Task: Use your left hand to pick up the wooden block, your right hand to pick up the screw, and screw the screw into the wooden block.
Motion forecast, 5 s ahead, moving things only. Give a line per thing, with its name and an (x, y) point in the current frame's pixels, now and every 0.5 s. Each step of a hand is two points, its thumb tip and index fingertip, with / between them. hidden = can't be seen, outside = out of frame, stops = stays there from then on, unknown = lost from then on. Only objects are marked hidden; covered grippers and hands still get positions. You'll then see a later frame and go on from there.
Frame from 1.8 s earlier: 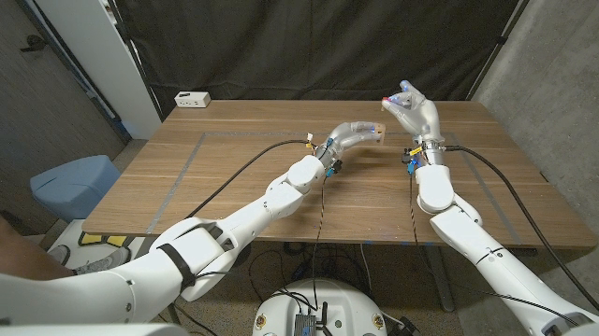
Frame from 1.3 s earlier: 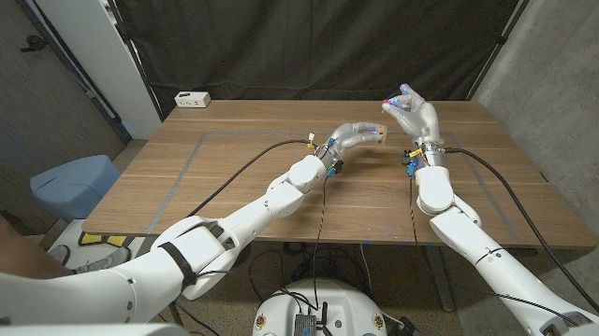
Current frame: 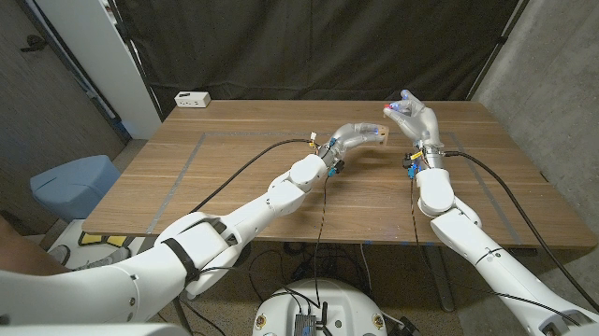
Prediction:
red screw: (387, 108) (387, 111) (388, 113) (389, 116) (389, 117) (389, 119) stops
right hand: (385, 110)/(391, 105) (386, 112)/(392, 108) (387, 114)/(393, 110) (387, 117)/(394, 112) (387, 118)/(394, 114) (387, 120)/(394, 115) (388, 121)/(395, 117) stops

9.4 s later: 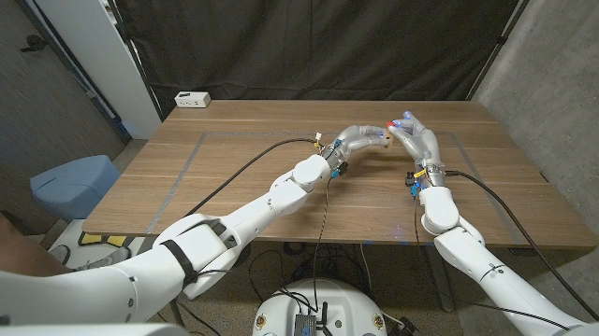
right hand: (389, 128)/(394, 122) (389, 128)/(394, 122) (389, 129)/(394, 121) (389, 129)/(394, 120) (390, 127)/(396, 117) (391, 126)/(397, 114) (393, 124)/(399, 112) (394, 122)/(401, 110) (394, 121)/(401, 108) (394, 120)/(401, 105) (395, 118)/(400, 103)

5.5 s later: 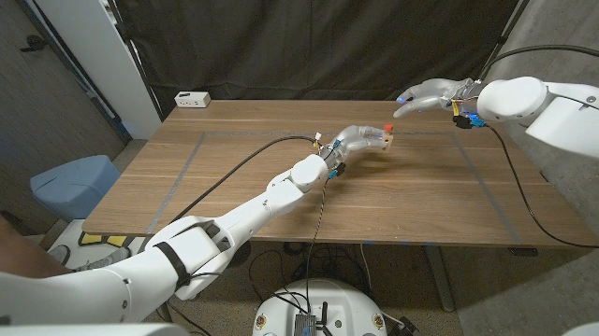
right hand: (394, 116)/(398, 100) (393, 117)/(395, 101) (391, 118)/(393, 103) (390, 120)/(390, 105) (388, 123)/(387, 110) (388, 126)/(387, 113) (390, 127)/(388, 115) (392, 129)/(390, 117) (393, 131)/(391, 119) stops

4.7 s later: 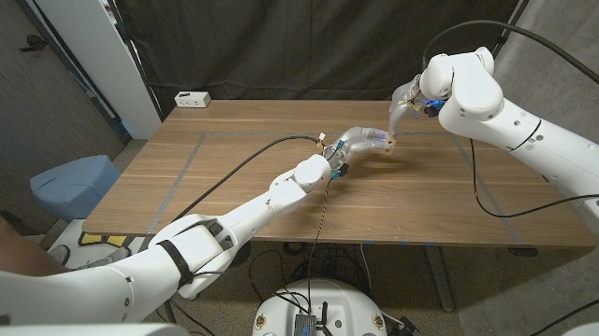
right hand: (392, 133)/(393, 121) (392, 133)/(393, 121) (392, 134)/(394, 122) (393, 134)/(395, 123) (393, 134)/(395, 124) (393, 135)/(395, 124) (393, 135)/(396, 125) (392, 135)/(398, 127) (391, 135)/(399, 128) stops

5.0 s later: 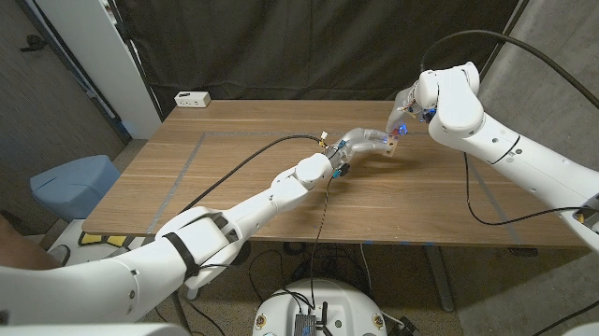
right hand: (387, 132)/(402, 131) (384, 129)/(403, 130) (380, 127)/(403, 129) (380, 127)/(404, 128) (381, 129)/(405, 127) (383, 130)/(404, 125) (387, 132)/(401, 124) (392, 134)/(399, 123) (396, 134)/(398, 123) (399, 134)/(397, 124) (401, 134)/(397, 124)

